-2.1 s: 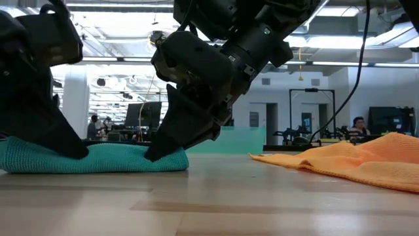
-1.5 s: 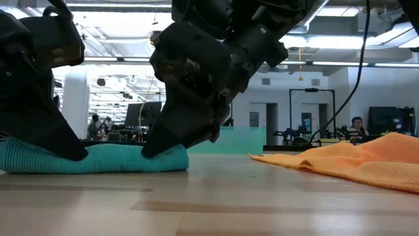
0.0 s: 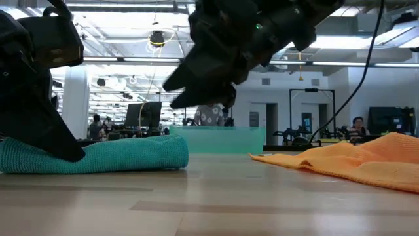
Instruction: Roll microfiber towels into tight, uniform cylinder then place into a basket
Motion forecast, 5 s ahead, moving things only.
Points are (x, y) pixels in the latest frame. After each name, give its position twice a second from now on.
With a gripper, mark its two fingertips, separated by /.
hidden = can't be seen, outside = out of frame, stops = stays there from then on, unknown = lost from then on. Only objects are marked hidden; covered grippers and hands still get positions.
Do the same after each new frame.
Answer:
teal microfiber towel: (92, 155) (92, 155) (92, 156) (92, 157) (91, 157) (89, 157) (86, 155) (86, 155) (83, 155) (81, 155) (103, 145)
robot's left gripper: (65, 174)/(63, 175) (65, 174)/(64, 175) (66, 174)/(64, 175) (69, 172)/(66, 173) (72, 170)/(67, 173) (74, 139)/(64, 136) (71, 111)/(75, 102) (73, 139)/(73, 121) (61, 164)/(57, 147) (61, 159)/(58, 152) (99, 133)/(99, 133)
robot's right gripper: (161, 87)/(168, 105) (164, 110)/(172, 124) (150, 145)/(161, 159) (151, 160)/(156, 169) (157, 169)/(158, 170) (159, 171)/(159, 172) (159, 172)/(160, 173) (160, 173)/(160, 174) (160, 173)/(161, 175) (160, 173)/(161, 174) (163, 163)/(164, 164)

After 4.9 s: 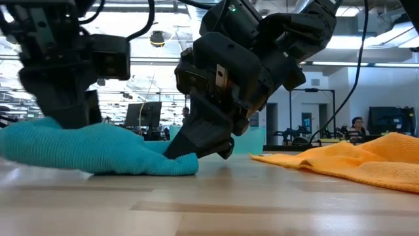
teal microfiber towel: (94, 148) (139, 131) (173, 112) (190, 108) (200, 116) (209, 127) hidden hidden hidden hidden hidden
robot's left gripper: (89, 139)/(89, 139) (130, 125)/(130, 125) (169, 100)/(169, 100) (187, 94)/(187, 94) (192, 91)/(192, 91) (201, 112)/(201, 112) (201, 130)/(201, 130) (199, 134)/(199, 134) (195, 130)/(198, 129) (197, 125)/(199, 123) (194, 102)/(196, 100)
robot's right gripper: (163, 167)/(163, 168) (186, 136)/(186, 136) (198, 112)/(198, 112) (209, 109)/(209, 110) (213, 104)/(214, 104) (225, 108)/(226, 108) (226, 133)/(227, 133) (227, 137)/(228, 137) (229, 138)/(230, 138) (229, 136)/(234, 136) (236, 110)/(242, 113)

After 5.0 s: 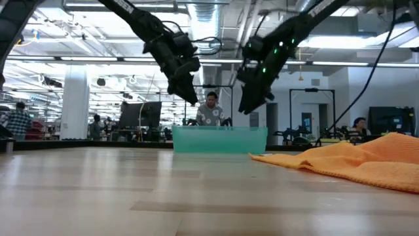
orange microfiber towel: (367, 161) (367, 161) (367, 161) (367, 161) (367, 161) (367, 161) (364, 163) (338, 171) (330, 172) stops
robot's left gripper: (194, 102)/(196, 100) (192, 86)/(194, 84) (190, 83)/(191, 81) (197, 69)/(198, 64) (233, 90)/(236, 86) (276, 128)/(282, 127) (262, 160)/(269, 161) (217, 153)/(222, 158) (213, 119)/(219, 123) (250, 96)/(257, 94) (286, 93)/(296, 86)
robot's right gripper: (236, 110)/(242, 113) (245, 99)/(248, 101) (259, 100)/(261, 103) (294, 121)/(293, 122) (312, 119)/(312, 122) (333, 112)/(332, 118) (332, 115)/(331, 120) (321, 118)/(322, 122) (322, 118)/(323, 122) (324, 91)/(326, 101) (337, 71)/(337, 86)

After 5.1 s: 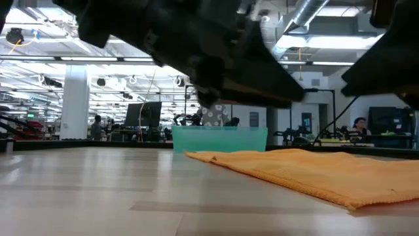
orange microfiber towel: (329, 172) (329, 172) (304, 175) (249, 174) (245, 174) stops
robot's left gripper: (292, 100)/(302, 94) (293, 168)/(305, 171) (234, 191)/(238, 202) (139, 129)/(131, 138) (122, 92)/(109, 100) (121, 62)/(109, 68) (119, 63)/(102, 66) (106, 77)/(75, 83) (104, 102)/(83, 114) (123, 25)/(104, 20) (132, 26)/(100, 5)
robot's right gripper: (337, 81)/(336, 95) (336, 85)/(336, 100) (338, 87)/(338, 101) (336, 82)/(336, 97) (326, 1)/(319, 26) outside outside outside/(356, 16) outside/(353, 20) outside outside

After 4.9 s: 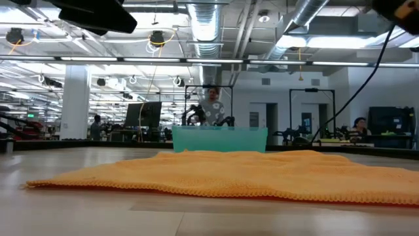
orange microfiber towel: (245, 174) (245, 174) (245, 175) (246, 175) (249, 175) (252, 176) (255, 127) (254, 102) (235, 130) (235, 148) (235, 153)
robot's left gripper: (131, 24)/(99, 3) (126, 84)/(91, 81) (123, 101)/(87, 101) (122, 125)/(89, 130) (117, 181)/(92, 198) (109, 179)/(109, 179) (98, 77)/(97, 77) outside (154, 60)/(154, 60) (167, 97)/(167, 97) (165, 98)/(166, 102)
robot's right gripper: outside outside outside outside outside outside outside outside (328, 102)/(328, 102) (324, 129)/(324, 129) (312, 137)/(312, 137)

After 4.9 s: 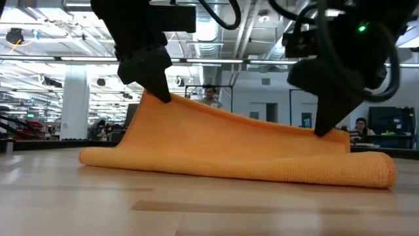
orange microfiber towel: (232, 151) (247, 163) (247, 164) (247, 165) (247, 165) (243, 164) (231, 161) (223, 158) (223, 159) (184, 161) (145, 163)
robot's left gripper: (166, 98)/(167, 100) (149, 87)/(149, 91) (137, 79)/(138, 81) (183, 92)/(185, 92) (191, 139)/(194, 140) (175, 158)/(178, 159) (179, 152)/(181, 154) (220, 119)/(223, 119) (261, 166)/(266, 169) (204, 194)/(201, 203) (91, 186)/(74, 198)
robot's right gripper: (313, 134)/(313, 134) (310, 145)/(311, 144) (311, 146)/(320, 139) (343, 128)/(347, 120) (382, 122)/(386, 119) (336, 117)/(340, 115) (330, 111)/(332, 110) (348, 106)/(349, 106) (346, 108)/(347, 107) (334, 110)/(335, 110) (312, 109)/(314, 109)

